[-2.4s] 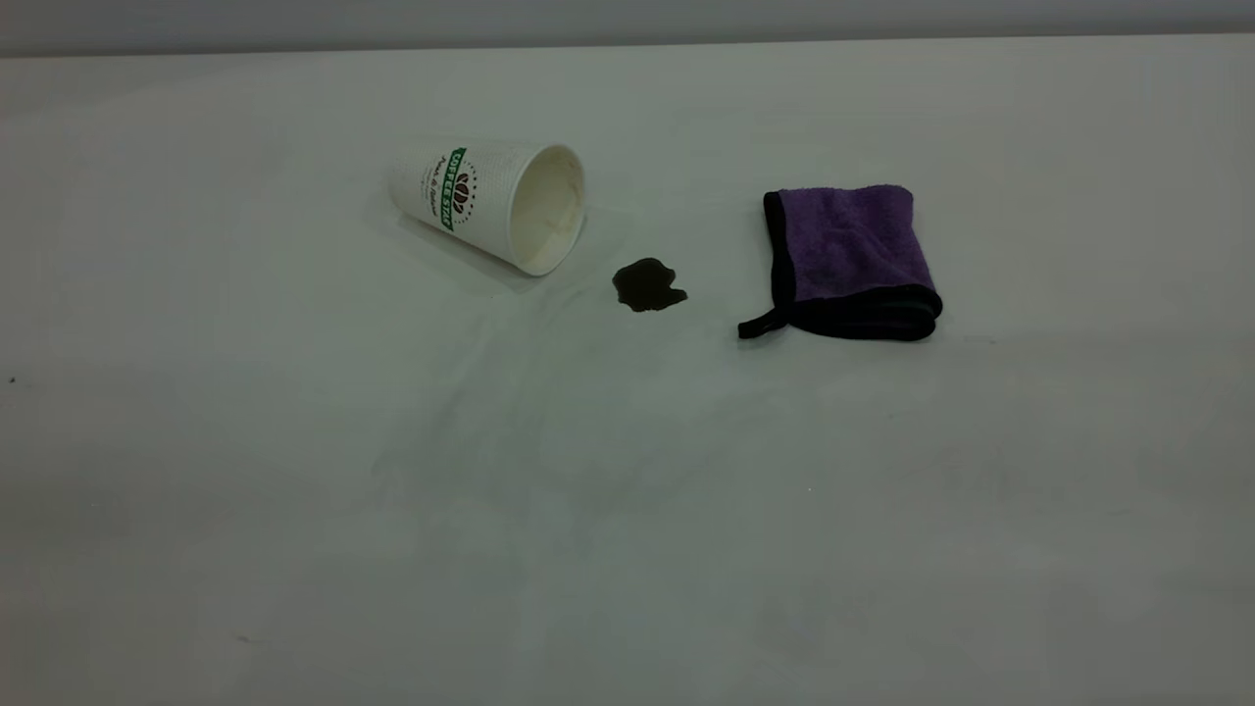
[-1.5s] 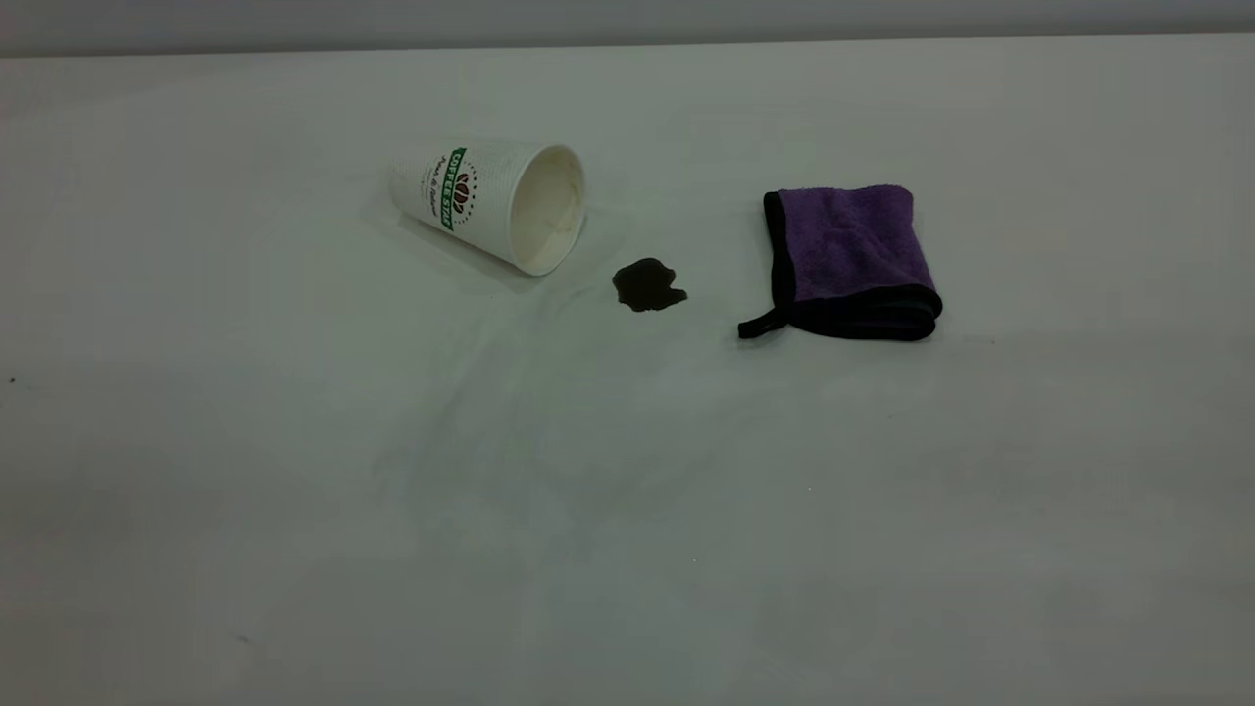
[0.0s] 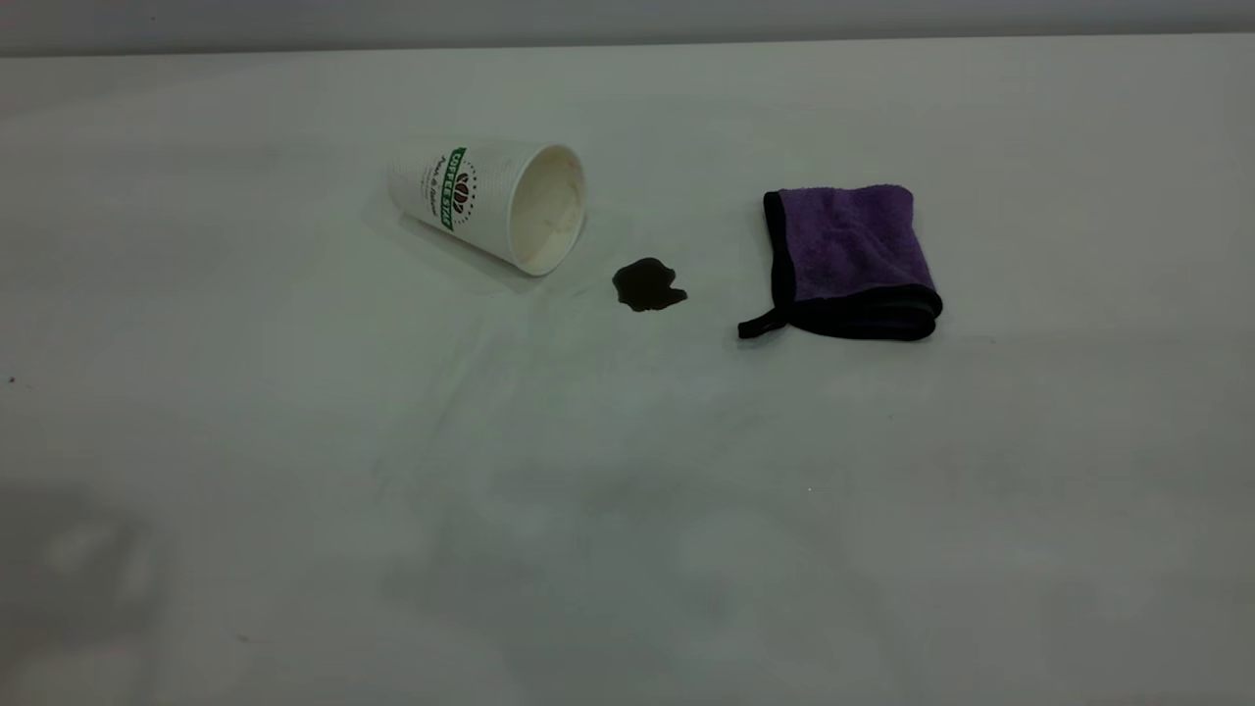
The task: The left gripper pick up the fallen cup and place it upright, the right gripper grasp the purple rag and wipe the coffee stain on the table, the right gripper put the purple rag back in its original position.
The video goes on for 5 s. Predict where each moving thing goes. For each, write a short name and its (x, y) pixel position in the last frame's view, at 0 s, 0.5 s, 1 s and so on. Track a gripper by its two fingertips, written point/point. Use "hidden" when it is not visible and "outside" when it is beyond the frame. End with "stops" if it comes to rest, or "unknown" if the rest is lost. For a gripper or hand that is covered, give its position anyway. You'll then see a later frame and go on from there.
white paper cup: (492, 204) (492, 204) (492, 204) (492, 204) (492, 204) (490, 204) (474, 193) (456, 140) (444, 163) (432, 190) (427, 203)
robot's left gripper: outside (111, 57)/(216, 72) (400, 57)/(490, 100) (482, 99)/(560, 145) (484, 112)/(558, 158) (460, 139)/(531, 187) (437, 154)/(449, 163) (384, 95)/(385, 96) (353, 184)/(354, 184) (359, 183)/(363, 184) (341, 182)/(377, 188)

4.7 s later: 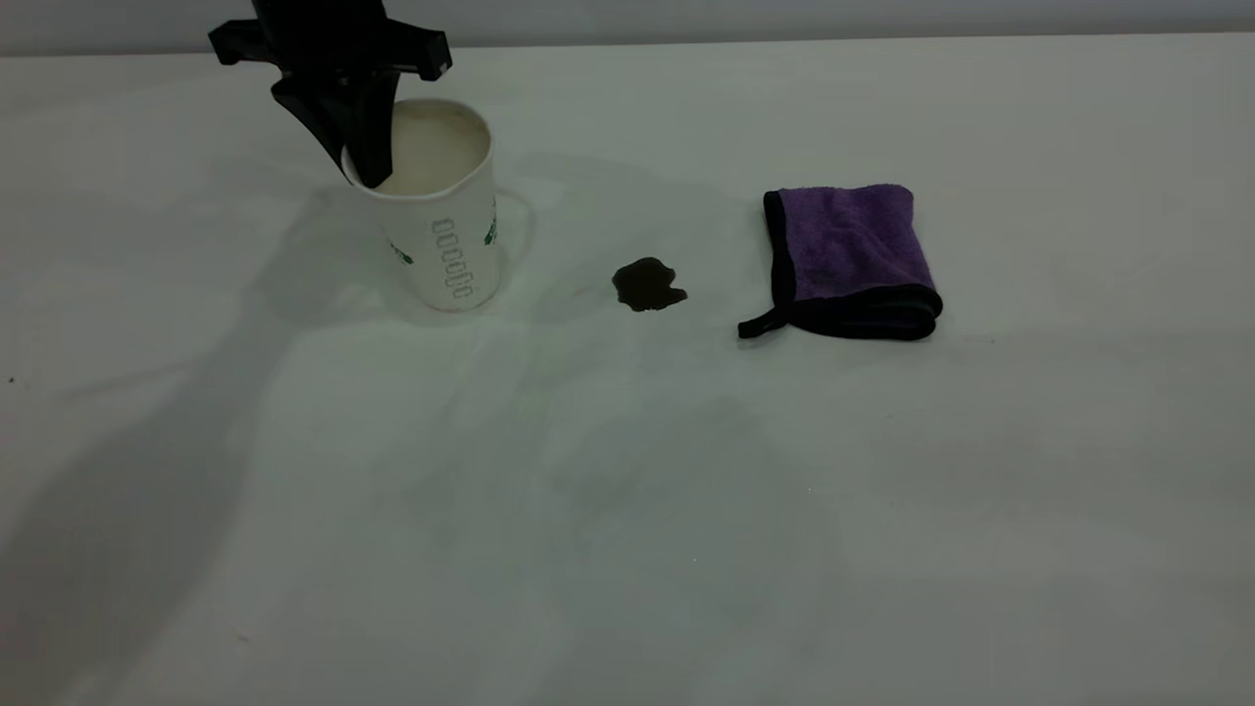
robot's left gripper: (354, 183)/(365, 185) (329, 174)/(384, 183) (333, 36)/(396, 45) outside outside outside outside outside outside stops
robot's right gripper: outside outside outside outside outside outside outside outside outside outside (999, 218)/(1077, 192)

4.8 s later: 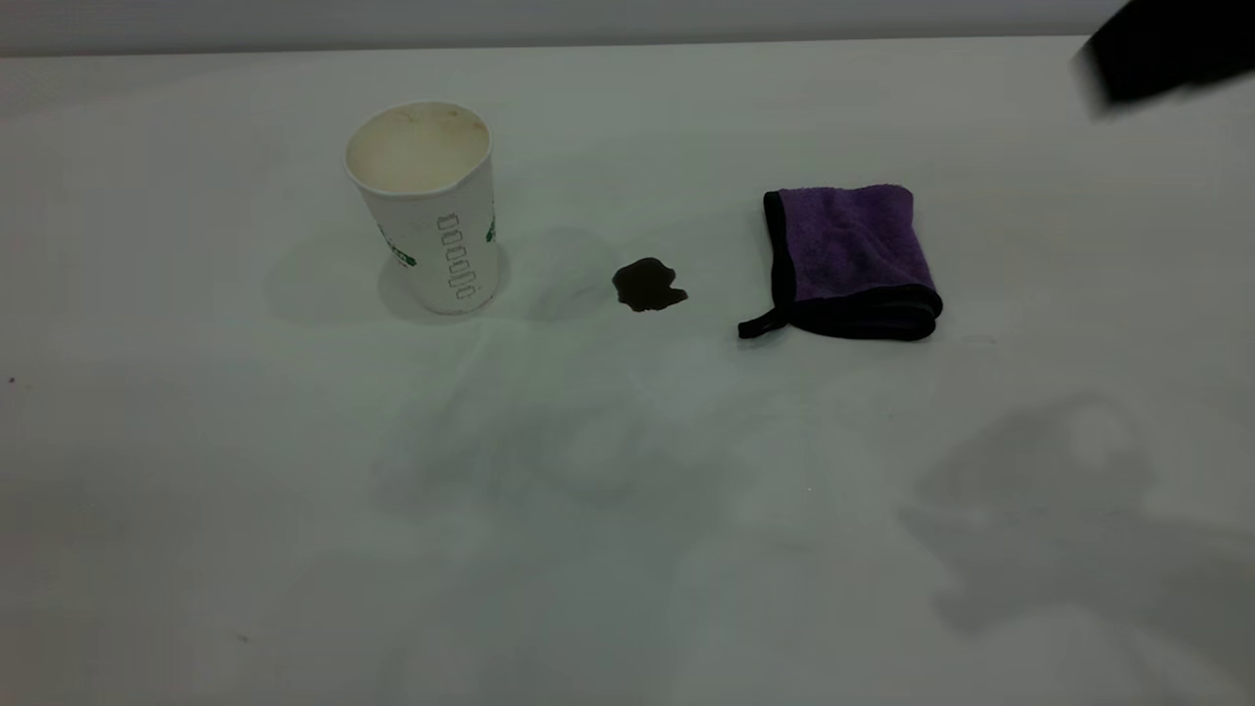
purple rag with black trim: (851, 263) (851, 263) (851, 263) (851, 263) (825, 264) (770, 266) (701, 270) (619, 300) (566, 417) (534, 438) (603, 350)
robot's right gripper: (1117, 84)/(1192, 68) (919, 267)/(994, 248) (898, 209)/(967, 189) (866, 252)/(929, 231) (851, 218)/(911, 192) (836, 253)/(869, 239) (706, 251)/(713, 247) (631, 276)/(638, 272) (576, 374)/(584, 371) (536, 428)/(544, 425) (609, 325)/(618, 324)

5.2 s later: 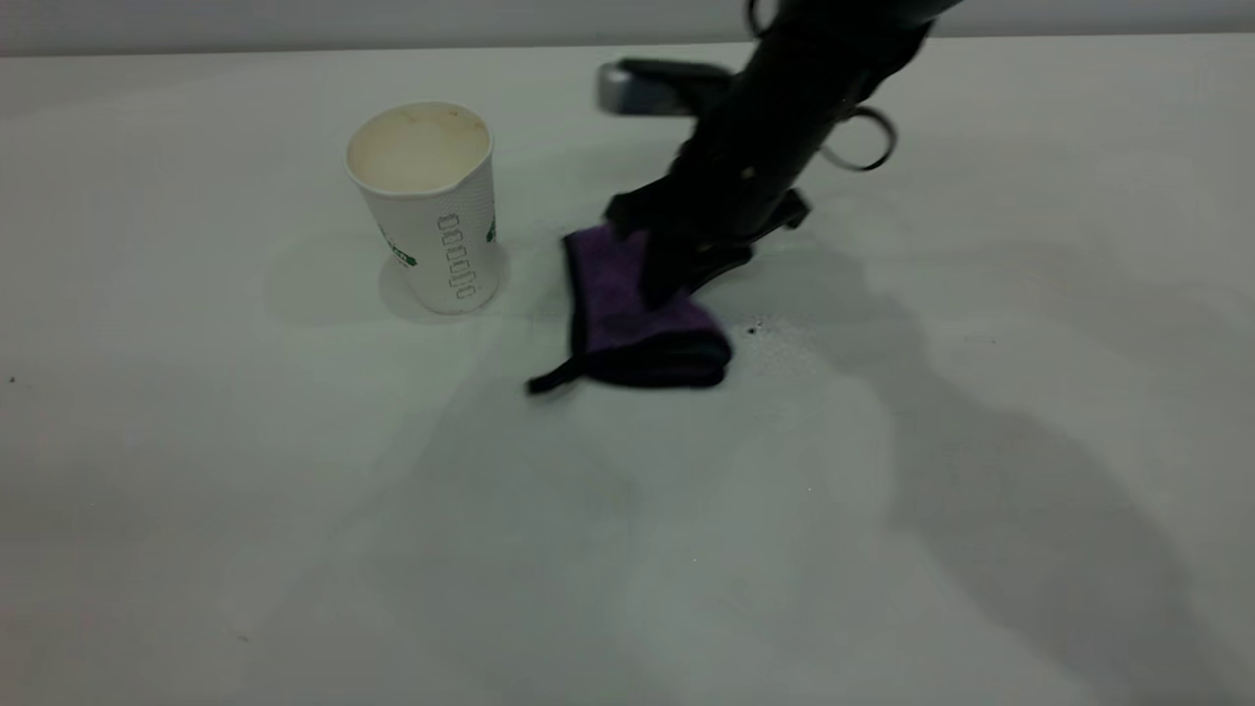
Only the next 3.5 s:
purple rag with black trim: (641, 310) (783, 267) (879, 287) stops
robot's right gripper: (661, 291)/(669, 290) (831, 249)/(840, 248) (896, 266)/(920, 265) (944, 15)/(989, 19) outside outside outside outside

